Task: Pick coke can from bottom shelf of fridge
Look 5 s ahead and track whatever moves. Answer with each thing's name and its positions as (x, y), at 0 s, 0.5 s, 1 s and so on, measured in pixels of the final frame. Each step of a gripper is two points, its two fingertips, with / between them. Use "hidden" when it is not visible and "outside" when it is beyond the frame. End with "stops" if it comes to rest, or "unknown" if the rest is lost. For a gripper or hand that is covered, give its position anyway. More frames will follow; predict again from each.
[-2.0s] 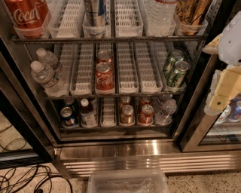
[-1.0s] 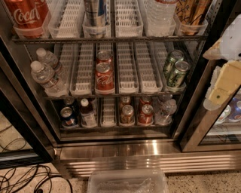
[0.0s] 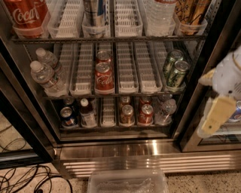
robot gripper: (201, 136)/(199, 81) (191, 164)/(187, 109) (176, 187)/(172, 131) (174, 186)/(171, 131) (167, 185)/(169, 132) (160, 179)/(173, 130) (154, 169)/(176, 125) (149, 161)/(177, 123) (143, 152)/(178, 121) (139, 148)/(176, 120) (137, 143)/(175, 119)

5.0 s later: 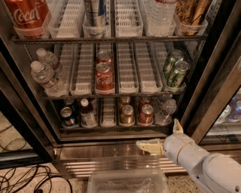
robot gripper: (137, 143)/(175, 119) (135, 143)/(172, 123) (133, 142)/(168, 127) (135, 139)/(165, 127) (137, 136)/(163, 127) (138, 133)/(161, 127) (138, 132)/(160, 127) (140, 128)/(158, 124) (140, 124)/(159, 121) (141, 121)/(159, 118) (139, 120)/(157, 116)

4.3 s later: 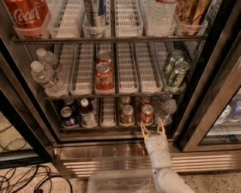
red coke can: (146, 115) (146, 115) (146, 115) (146, 115) (146, 115) (147, 114) (147, 114) (146, 114) (146, 113) (146, 112) (148, 110)
robot gripper: (142, 122)/(160, 118) (140, 120)/(158, 117) (138, 119)/(156, 115) (137, 118)/(155, 113) (137, 116)/(155, 112) (136, 114)/(156, 110) (137, 113)/(156, 110) (137, 113)/(156, 110) (136, 113)/(155, 109) (137, 112)/(155, 108) (138, 110)/(157, 106)

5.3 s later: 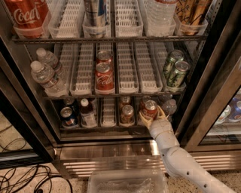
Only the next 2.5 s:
red coke can: (149, 112) (153, 118) (157, 123) (159, 122) (156, 123) (149, 126)
red coke can: (145, 105) (145, 112) (145, 114) stops
robot gripper: (140, 112)/(159, 106) (144, 119)/(162, 113) (148, 124)/(164, 116) (149, 125)/(165, 116) (146, 129)/(162, 116) (139, 132)/(155, 117)

